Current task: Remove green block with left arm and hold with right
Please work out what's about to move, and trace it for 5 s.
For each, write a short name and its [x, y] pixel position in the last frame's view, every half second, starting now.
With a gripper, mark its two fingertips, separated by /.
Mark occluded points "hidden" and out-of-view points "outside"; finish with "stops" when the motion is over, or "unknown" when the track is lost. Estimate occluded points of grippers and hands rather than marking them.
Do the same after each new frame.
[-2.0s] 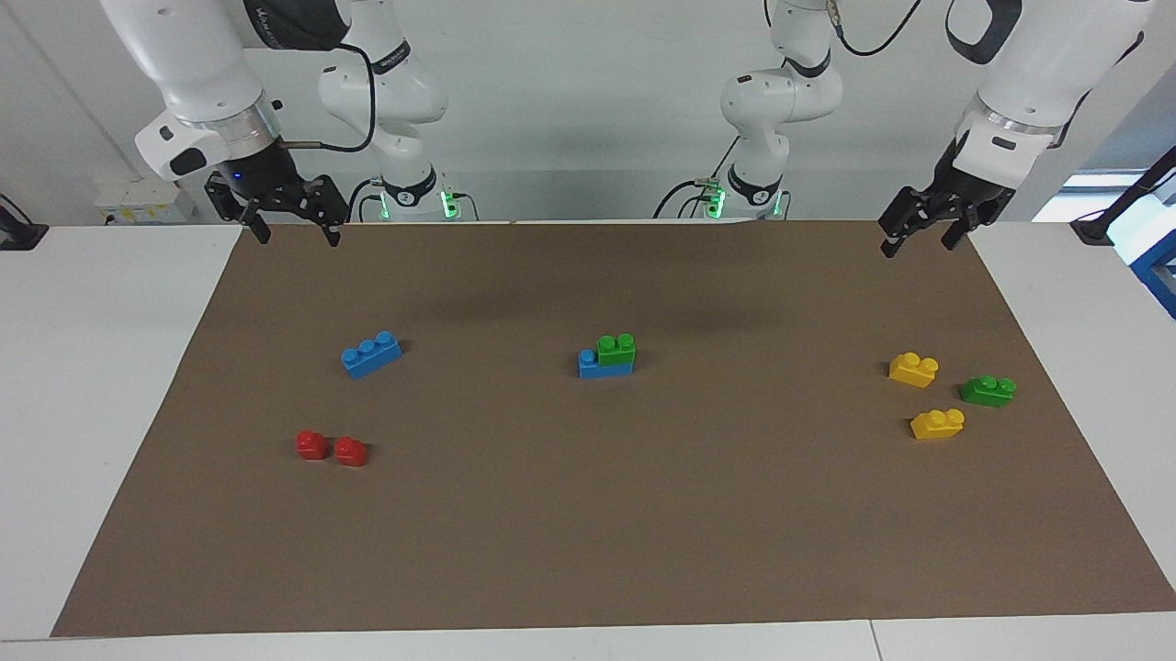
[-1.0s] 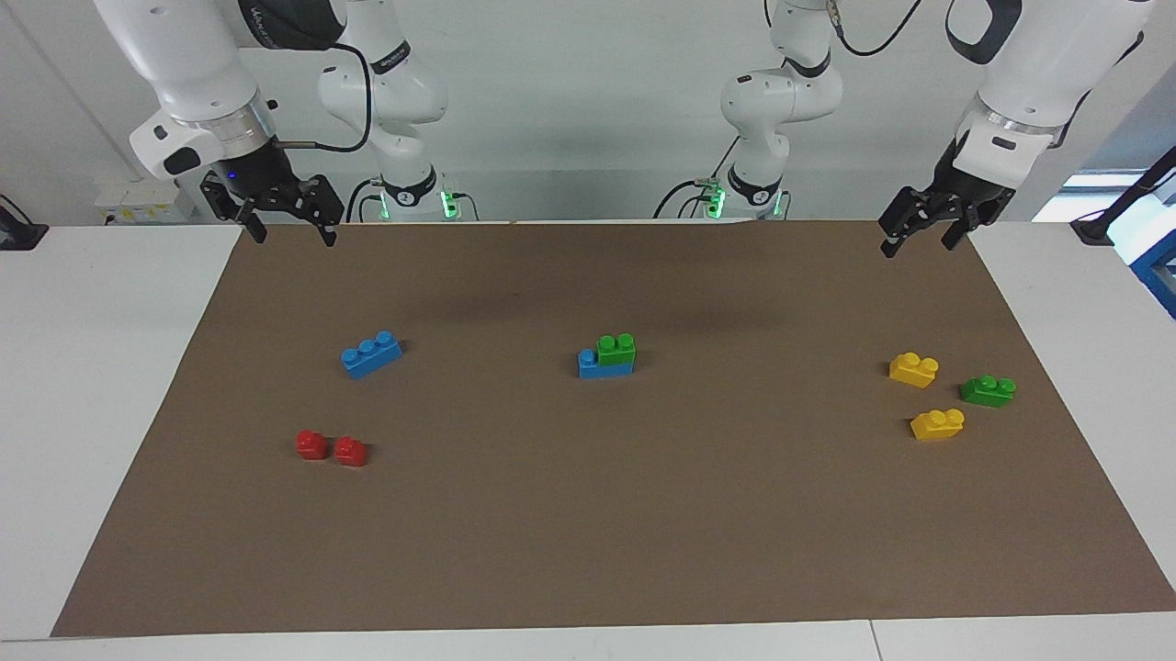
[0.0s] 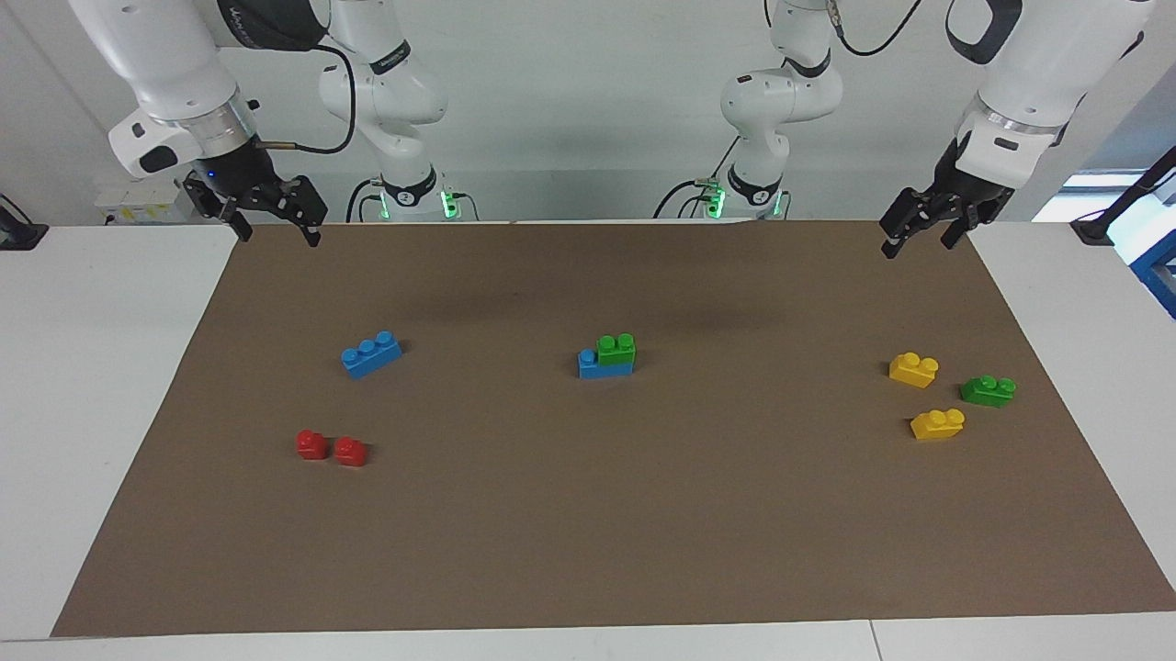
robot's left gripper: [893, 253]/[948, 243] [877, 259]/[924, 242] [786, 269]/[817, 239] [727, 268]/[736, 231] [701, 285]/[693, 248] [667, 313]/[656, 274] [656, 332]/[642, 293] [649, 353]/[632, 313] [639, 366]/[623, 327] [634, 375]/[619, 336] [633, 376]/[619, 340]
robot's right gripper: [250, 236]/[314, 241] [294, 227]/[333, 253] [373, 239]/[390, 276] [418, 266]/[427, 308] [466, 288]/[469, 332] [506, 306]/[509, 348] [536, 324]/[537, 366] [558, 336]/[559, 376] [577, 339]/[578, 377] [586, 339]/[586, 377] [590, 337]/[590, 375]

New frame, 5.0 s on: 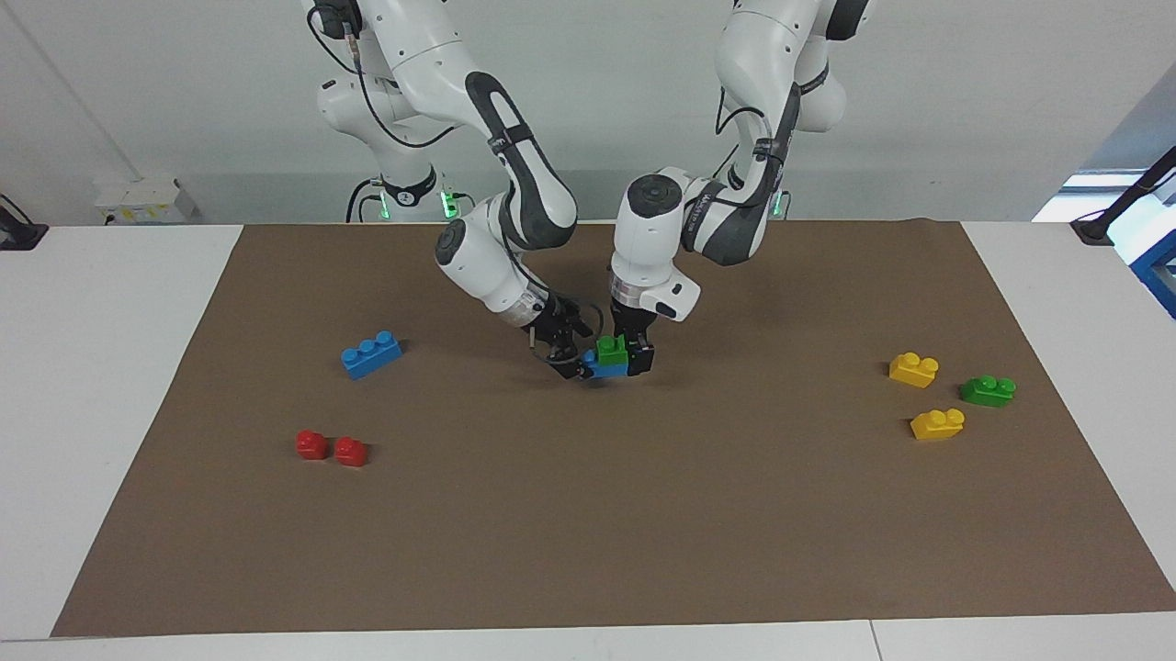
green block: [616, 349] [616, 349] [616, 347] [623, 342] [630, 337] [651, 334] [748, 344] [847, 358] [877, 382] [871, 405] [872, 416]
long blue block: [605, 365] [605, 365] [606, 362] [606, 362] [606, 362] [606, 362] [605, 362] [572, 376] [494, 387] [426, 384] [403, 384]
robot's left gripper: [633, 376]/[619, 340] [633, 376]/[619, 340] [633, 375]/[619, 340] [621, 364]/[615, 348] [624, 361]/[620, 345] [657, 342]/[651, 326] [750, 356]/[747, 339] [869, 373]/[872, 357] [888, 400]/[892, 386] [878, 425]/[883, 412] [880, 430]/[886, 416]
robot's right gripper: [590, 337]/[590, 375] [590, 340]/[591, 374] [593, 352]/[594, 368] [589, 359]/[589, 373] [592, 360]/[592, 374] [594, 357]/[594, 370] [594, 357]/[594, 371] [568, 371]/[568, 385] [472, 388]/[473, 402] [400, 382]/[402, 396] [390, 383]/[391, 397]

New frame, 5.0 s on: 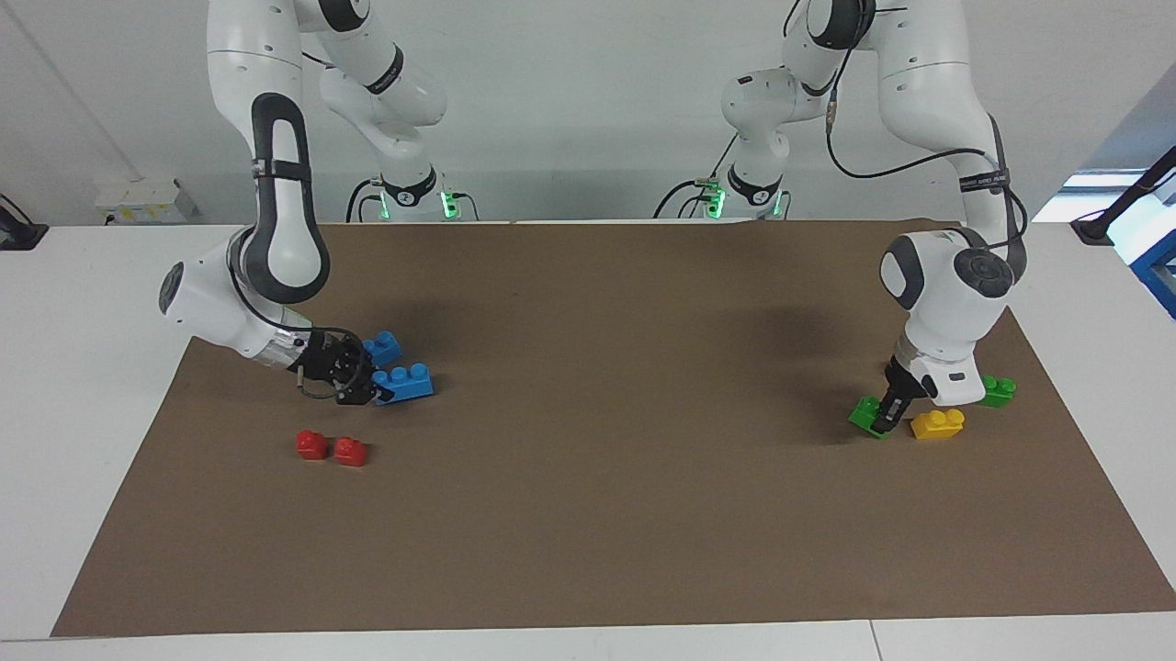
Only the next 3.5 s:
robot's left gripper: [881, 430]/[887, 417] [886, 439]/[900, 410] [904, 426]/[931, 396] [922, 378]/[969, 358] [919, 305]/[974, 288] [906, 269]/[961, 254] [908, 257]/[965, 245] [903, 250]/[957, 240]
robot's right gripper: [390, 383]/[392, 397] [395, 387]/[397, 401] [394, 386]/[397, 410] [374, 367]/[380, 405] [321, 341]/[337, 376] [289, 306]/[329, 327] [257, 268]/[316, 273] [253, 247]/[317, 248]

